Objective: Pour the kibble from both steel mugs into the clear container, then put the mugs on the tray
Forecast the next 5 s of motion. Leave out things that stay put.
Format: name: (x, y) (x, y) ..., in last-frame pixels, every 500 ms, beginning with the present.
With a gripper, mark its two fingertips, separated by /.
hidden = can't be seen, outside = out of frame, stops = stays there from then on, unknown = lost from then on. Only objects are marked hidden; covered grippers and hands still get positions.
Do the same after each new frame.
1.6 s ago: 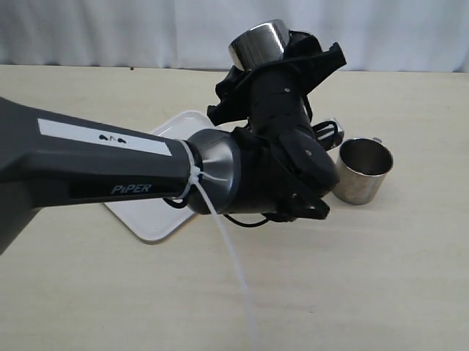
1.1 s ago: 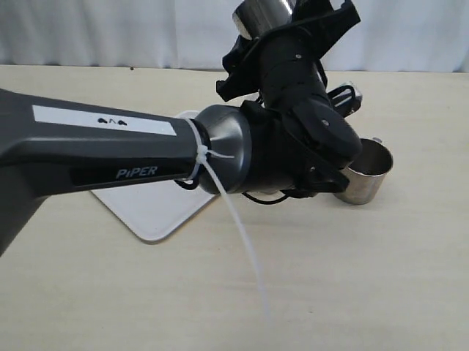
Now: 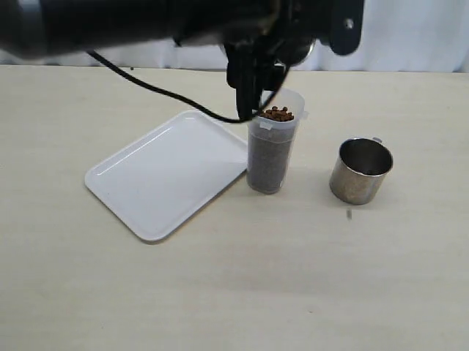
steel mug: (286, 38) (228, 70) (176, 99) (201, 104) (187, 119) (188, 119) (182, 122) stops
robot's left gripper: outside/(264, 52) (184, 17)/(207, 53) (170, 94)/(198, 109) (200, 96)/(226, 110) (191, 115)/(216, 127) (183, 114)/(213, 127) (168, 90)/(202, 106) (132, 52)/(163, 69) outside outside outside

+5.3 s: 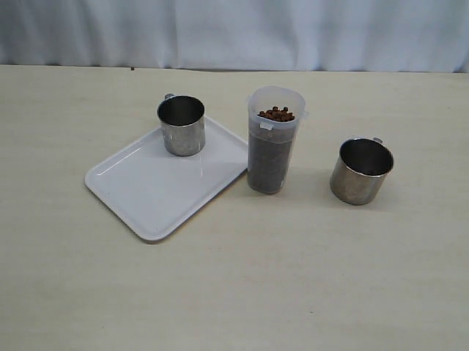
robot's right gripper: outside outside outside outside outside outside outside outside outside outside (434, 164)/outside

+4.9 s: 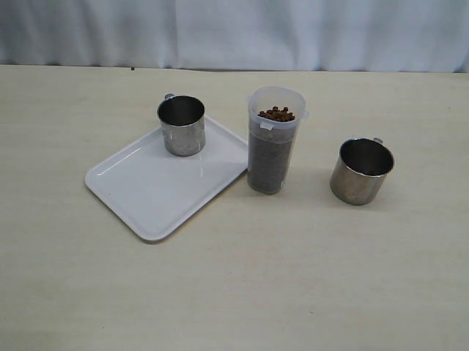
steel mug: (361, 170) (361, 170) (361, 170) (362, 170) (374, 161) (393, 129) (308, 110) (151, 125) (145, 148) (150, 170) (152, 173)
robot's right gripper: outside (357, 211)/(400, 190) (347, 183)/(387, 170) (336, 174)/(372, 162) (345, 165)/(378, 155) (393, 119)/(439, 107) (284, 122)/(327, 85) (105, 146)/(145, 110) (122, 150)/(158, 129) (128, 171)/(161, 153) (123, 176)/(158, 158)

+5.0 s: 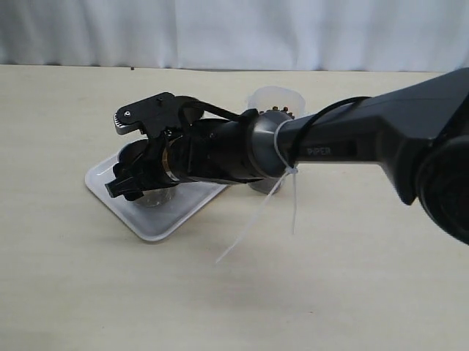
robot's right gripper: (123, 176)/(157, 158) (115, 119)/(165, 95) (294, 162)/(298, 160) (342, 202)/(347, 199) (406, 244)/(410, 242) outside outside outside outside outside outside

